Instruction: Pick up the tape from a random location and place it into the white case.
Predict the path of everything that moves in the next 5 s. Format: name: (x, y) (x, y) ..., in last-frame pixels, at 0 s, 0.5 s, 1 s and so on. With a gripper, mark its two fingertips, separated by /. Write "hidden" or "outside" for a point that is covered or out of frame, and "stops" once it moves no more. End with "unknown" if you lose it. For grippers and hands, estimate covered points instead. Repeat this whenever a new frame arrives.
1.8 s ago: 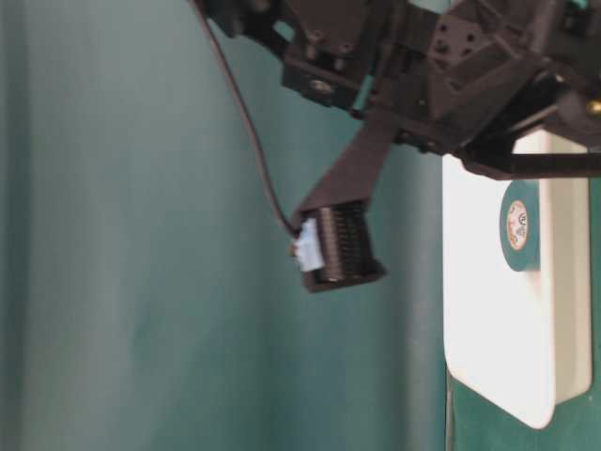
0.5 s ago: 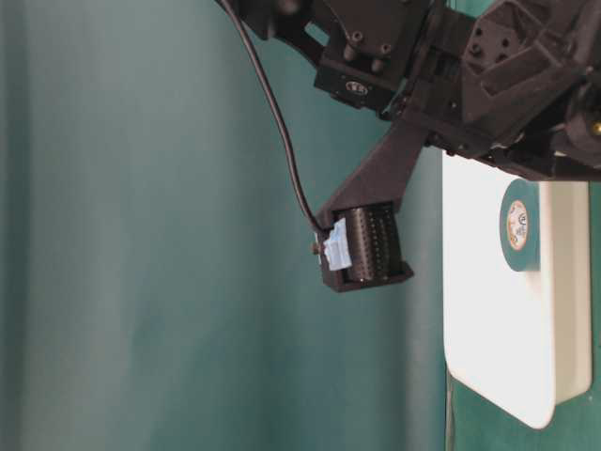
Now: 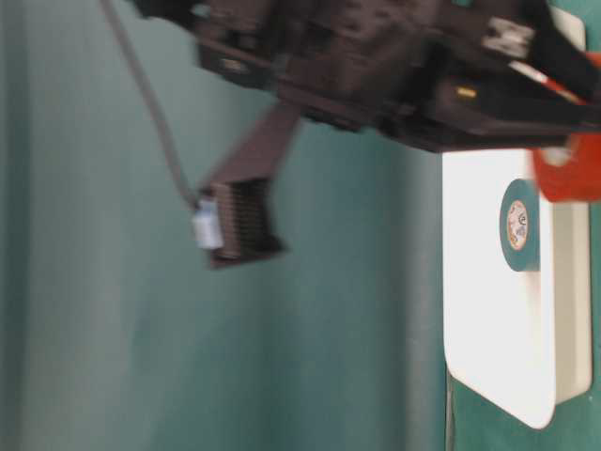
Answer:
red tape roll: (572, 128) (390, 111) (328, 104) (328, 102) (323, 108) (309, 114) (294, 112) (297, 105) (305, 99) (308, 97) (311, 97)
right gripper: (599, 120)/(599, 111) (428, 97)/(424, 102) (359, 90)/(355, 95) (360, 89)/(356, 95) (354, 98)/(350, 102) (337, 114)/(333, 113) (318, 121)/(313, 116) (320, 114)/(315, 110) (328, 108)/(323, 105) (331, 106)/(326, 102) (334, 106)/(329, 102)

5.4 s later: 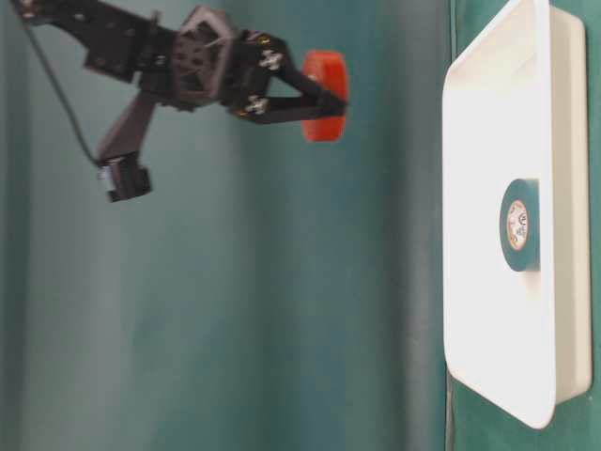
red tape roll: (324, 96) (443, 92) (492, 107) (510, 108) stops
right gripper: (347, 105)/(343, 101) (471, 102)/(466, 99) (524, 119)/(518, 115) (542, 121)/(535, 115) (509, 116)/(499, 110) (418, 104)/(411, 102) (326, 92)/(322, 95) (332, 110)/(325, 117) (290, 57)/(277, 76) outside outside

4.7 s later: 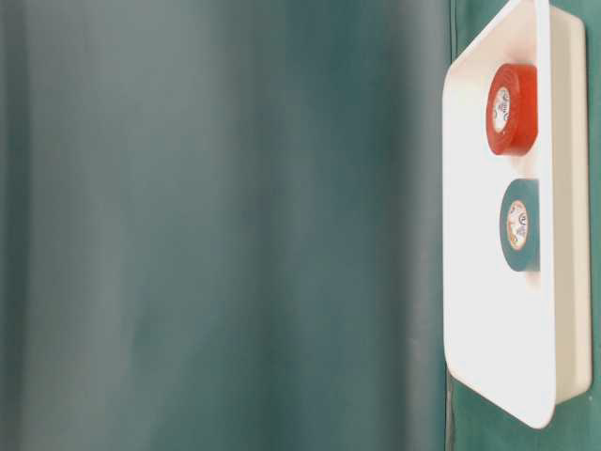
left gripper: outside outside outside outside outside outside outside (408, 383)/(447, 449) (463, 374)/(515, 445) (500, 378)/(567, 445) (498, 381)/(564, 447)

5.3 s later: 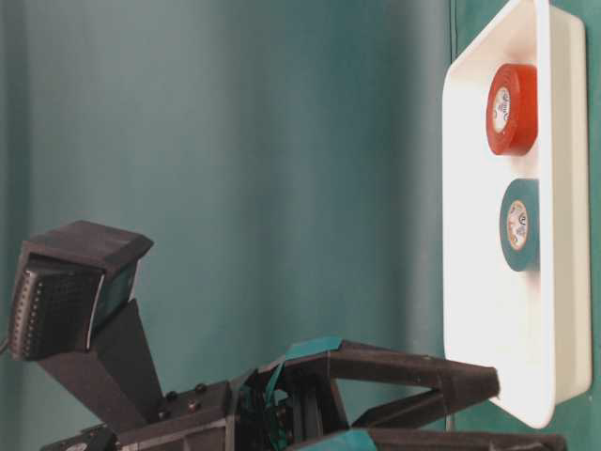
white tape roll: hidden hidden hidden hidden hidden hidden hidden hidden hidden (574, 379) (452, 394)
left gripper: (498, 381)/(564, 447) (498, 381)/(565, 447) (498, 381)/(565, 447) (551, 387)/(599, 449) (599, 383)/(599, 449) outside outside outside outside (581, 393)/(586, 431) (473, 411)/(501, 446)

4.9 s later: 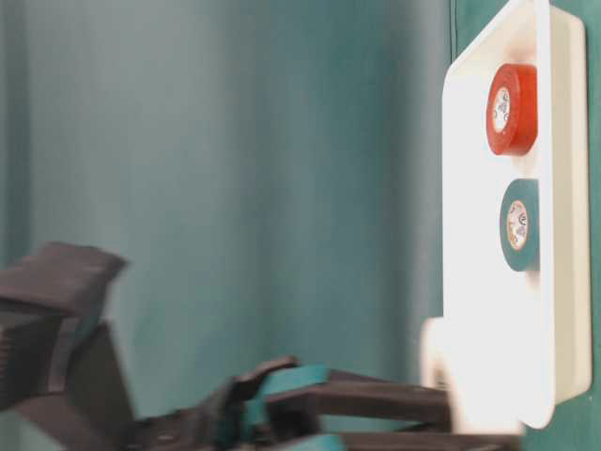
white tape roll: (470, 393) (370, 400) (290, 406) (290, 406) (290, 406) (288, 381) (290, 344) (292, 337) (298, 310) (300, 305) (301, 305)
left gripper: (490, 410)/(520, 445) (390, 418)/(411, 448) (310, 425)/(324, 449) (310, 425)/(324, 449) (310, 425)/(324, 449) (304, 385)/(315, 407) (305, 340)/(310, 347) (304, 328)/(309, 331) (312, 299)/(317, 303) (315, 293)/(320, 299) (315, 293)/(320, 299)

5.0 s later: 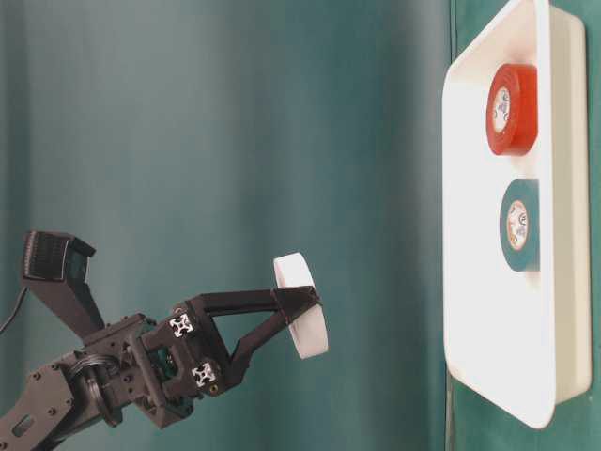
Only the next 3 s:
white tape roll: (300, 305) (309, 310) (379, 310) (450, 311) (509, 312) (514, 315) (516, 317)
left gripper: (315, 293)/(320, 299) (323, 298)/(328, 302) (397, 297)/(402, 301) (471, 296)/(477, 300) (533, 296)/(540, 300) (535, 301)/(547, 308) (511, 298)/(524, 303)

